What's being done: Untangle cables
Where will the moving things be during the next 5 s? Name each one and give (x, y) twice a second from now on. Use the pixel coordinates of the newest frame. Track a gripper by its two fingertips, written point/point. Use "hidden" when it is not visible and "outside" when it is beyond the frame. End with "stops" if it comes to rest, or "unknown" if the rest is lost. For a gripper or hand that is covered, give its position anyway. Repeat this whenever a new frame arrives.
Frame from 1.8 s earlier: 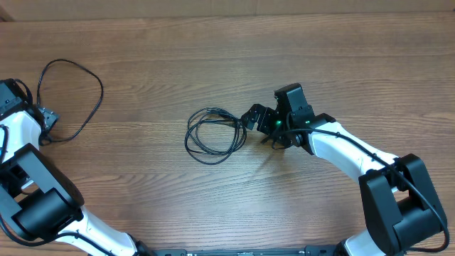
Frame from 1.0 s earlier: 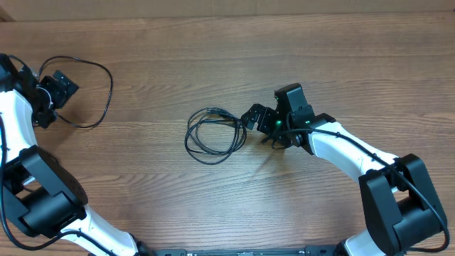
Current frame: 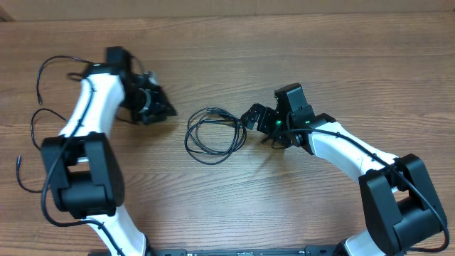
black cable with large USB plug: (215, 134) (215, 134) (215, 134) (218, 133) (221, 131) (224, 131) (224, 131) (224, 131) (224, 130) (236, 128) (252, 126)
thin black cable with small plug: (215, 136) (215, 136) (215, 136) (218, 135) (221, 134) (225, 133) (225, 133) (225, 133) (225, 132) (238, 130) (254, 129)
robot's left gripper: (166, 118)/(175, 113) (206, 130)/(218, 128) (220, 134)/(232, 133) (236, 118)/(250, 116) (251, 126)/(269, 127) (246, 109)/(258, 109) (225, 114)/(251, 106) (225, 122)/(246, 113) (228, 124)/(241, 117) (257, 118)/(258, 118) (266, 123)/(271, 122)
robot's right gripper: (244, 120)/(269, 132) (244, 120)/(269, 132) (245, 122)/(271, 134) (299, 120)/(323, 139) (329, 123)/(351, 146) stops

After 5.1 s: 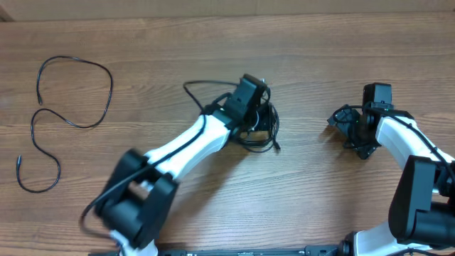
robot's left gripper: (262, 115)/(273, 115) (221, 106)/(252, 106) (215, 116)/(245, 116) (216, 115)/(247, 114) (214, 116)/(246, 115) (215, 113)/(247, 112) (227, 113)/(236, 113) (231, 113)/(233, 113) (228, 112)/(237, 112) stops

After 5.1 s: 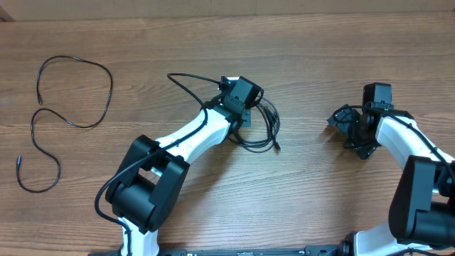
black cable with large USB plug: (255, 126) (255, 126) (255, 126) (257, 127) (250, 122) (239, 115) (239, 116) (238, 117) (235, 122) stops
thin black cable with small plug: (257, 129) (257, 129) (257, 129) (259, 131) (252, 127) (241, 122) (240, 123) (239, 124) (236, 126) stops
robot's left gripper: (226, 112)/(236, 111) (229, 109)/(235, 108) (230, 111)/(234, 111) (237, 115)/(237, 115) (234, 116)/(234, 116) (235, 89)/(235, 89) (223, 89)/(223, 89) (225, 88)/(225, 88) (245, 89)/(245, 89) (231, 97)/(240, 92) (206, 102)/(216, 100)
robot's right gripper: (332, 124)/(354, 147) (332, 124)/(354, 147) (332, 124)/(354, 147) (332, 124)/(354, 147) (332, 124)/(354, 147) (332, 124)/(354, 147) (320, 115)/(337, 140) (286, 120)/(295, 130) (262, 122)/(273, 129) (261, 126)/(274, 134) (262, 125)/(275, 133)

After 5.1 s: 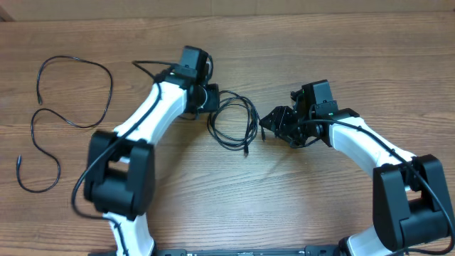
black cable with large USB plug: (235, 122) (239, 117) (244, 111) (248, 106) (253, 105) (259, 105) (271, 107) (268, 110) (252, 122) (219, 138) (204, 146)
thin black cable with small plug: (236, 126) (240, 121) (244, 117) (248, 113) (253, 113) (261, 115) (289, 125) (315, 126) (320, 132) stops
robot's left gripper: (207, 105)/(215, 104) (214, 111)/(214, 111) (243, 94)/(243, 94) (258, 91)/(258, 91) (258, 93)/(258, 93) (259, 90)/(259, 90) (232, 87)/(232, 87) (201, 87)/(201, 87) (175, 93)/(175, 93) (141, 123)/(141, 123) (161, 131)/(162, 131)
robot's right gripper: (262, 125)/(275, 133) (262, 124)/(277, 133) (262, 124)/(277, 133) (259, 120)/(273, 129) (263, 116)/(276, 123) (282, 123)/(292, 128) (333, 130)/(344, 136) (359, 133)/(369, 141) (368, 133)/(377, 142) (368, 129)/(377, 139) (366, 129)/(375, 139)

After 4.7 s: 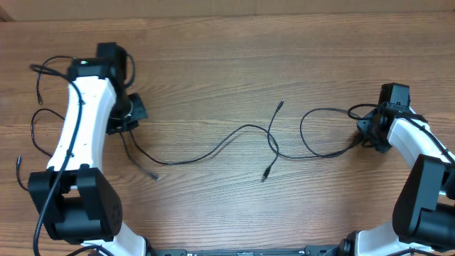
black cable with large USB plug: (199, 148) (208, 144) (215, 142) (215, 142) (215, 142) (210, 128) (195, 124) (183, 131) (176, 133) (168, 132) (162, 132)
robot's left gripper: (130, 129)/(130, 129) (181, 134)/(188, 135) (199, 129)/(229, 136) (220, 128)/(247, 136) (239, 143)/(240, 144) (234, 104)/(234, 104) (206, 97)/(206, 97) (189, 125)/(202, 123) (160, 134)/(194, 125) (140, 145)/(172, 131) (131, 146)/(163, 134)
robot's right gripper: (368, 129)/(377, 139) (363, 127)/(373, 138) (350, 122)/(362, 136) (348, 121)/(361, 137) (348, 121)/(361, 137) (348, 121)/(361, 137) (346, 120)/(359, 136) (344, 119)/(357, 135) (322, 107)/(343, 126) (309, 107)/(332, 123) (309, 107)/(332, 124)

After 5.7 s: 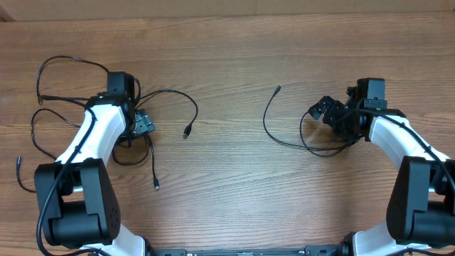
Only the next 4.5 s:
robot's left gripper: (109, 144)/(140, 129) (106, 149)/(136, 134) (101, 147)/(131, 133) (129, 137)/(129, 136) (144, 128)/(144, 128) (129, 106)/(147, 96) (136, 149)/(162, 131) (138, 162)/(167, 143) (120, 166)/(147, 147) (114, 168)/(139, 151)
robot's right gripper: (311, 113)/(335, 130) (311, 116)/(335, 133) (312, 117)/(336, 134) (313, 118)/(337, 135) (313, 118)/(338, 135) (313, 119)/(338, 136) (313, 121)/(338, 138) (313, 122)/(338, 139) (312, 123)/(336, 140) (310, 122)/(334, 139)

